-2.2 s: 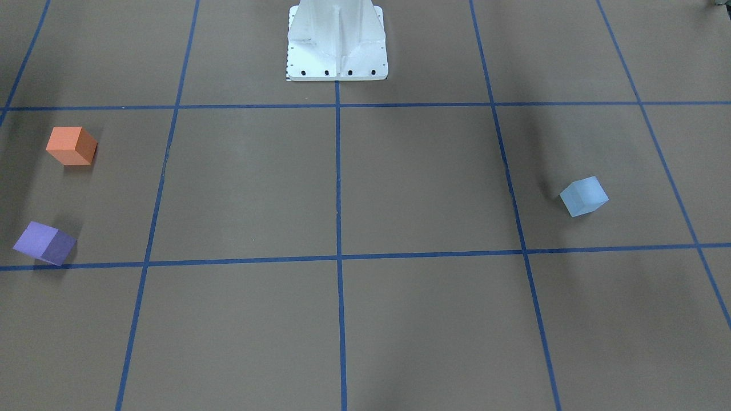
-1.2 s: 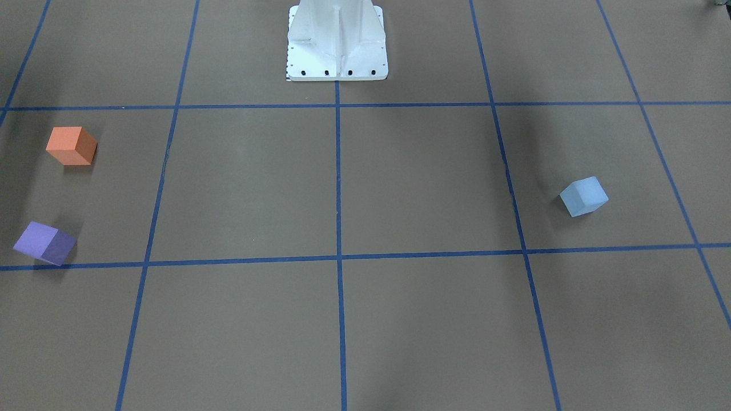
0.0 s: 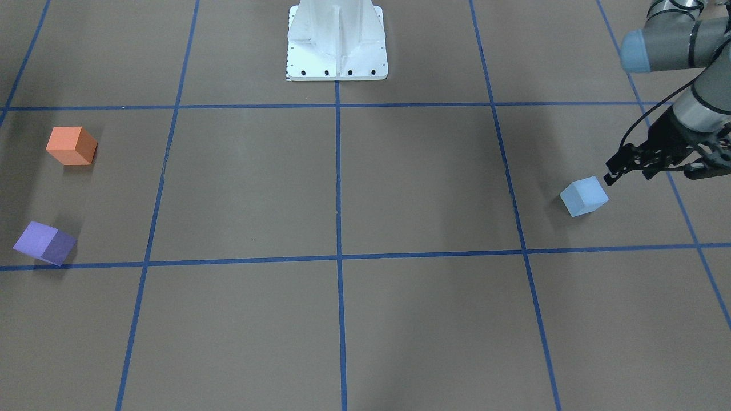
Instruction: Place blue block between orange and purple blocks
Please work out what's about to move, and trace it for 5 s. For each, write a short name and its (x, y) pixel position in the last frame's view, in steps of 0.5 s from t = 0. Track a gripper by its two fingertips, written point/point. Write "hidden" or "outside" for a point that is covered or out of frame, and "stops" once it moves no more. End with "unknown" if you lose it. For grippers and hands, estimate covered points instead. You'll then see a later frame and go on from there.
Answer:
light blue block: (584, 196) (584, 196) (584, 196) (584, 196) (498, 187) (411, 177) (344, 172) (342, 184) (340, 197) stops
robot's left gripper: (616, 182)/(582, 188) (597, 185)/(563, 191) (596, 190)/(563, 196) (582, 198)/(561, 201) (548, 200)/(524, 203) (424, 173)/(399, 173) (339, 176)/(315, 176) (338, 193)/(315, 192) (345, 200)/(322, 200) (351, 199)/(318, 199) (364, 197)/(321, 198)
robot's right gripper: outside outside outside outside outside outside outside outside (34, 93)/outside (142, 70)/(90, 76) (190, 64)/(139, 71)

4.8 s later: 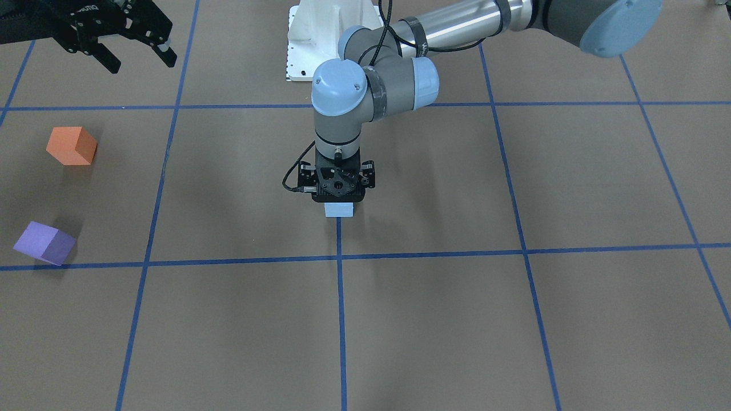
light blue block: (339, 198) (339, 198) (339, 198) (339, 198) (339, 198) (336, 195) (330, 192) (312, 186) (218, 167) (87, 163) (63, 175)
robot's left gripper: (354, 197)/(312, 197) (409, 201)/(365, 203) (552, 194)/(506, 192) (709, 188)/(658, 186) outside/(726, 192) outside/(730, 192) outside/(730, 193) outside/(730, 193) outside/(728, 184) outside outside/(730, 173)
robot's right gripper: (172, 66)/(121, 72) (239, 72)/(187, 77) (342, 106)/(293, 110) (366, 154)/(322, 157) (359, 179)/(319, 181) (355, 186)/(317, 189) (351, 190)/(324, 192) (330, 178)/(305, 180) (219, 160)/(189, 162) (111, 160)/(79, 163) (79, 179)/(49, 182)

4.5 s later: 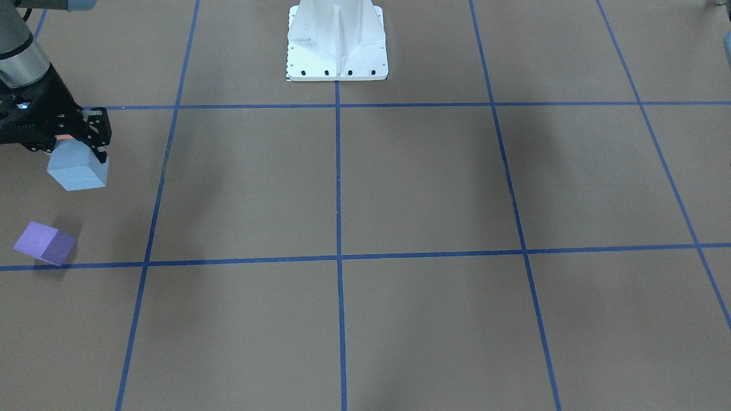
light blue block: (79, 163) (62, 176) (47, 187) (49, 188) (52, 189) (55, 190) (58, 191) stops
robot's right gripper: (107, 161)/(76, 164) (78, 180)/(48, 183) (71, 181)/(44, 183) (66, 184)/(39, 184) (74, 184)/(48, 185) (81, 187)/(55, 187) (82, 187)/(56, 188) (85, 186)/(52, 187) (84, 184)/(39, 186) (5, 181)/outside outside

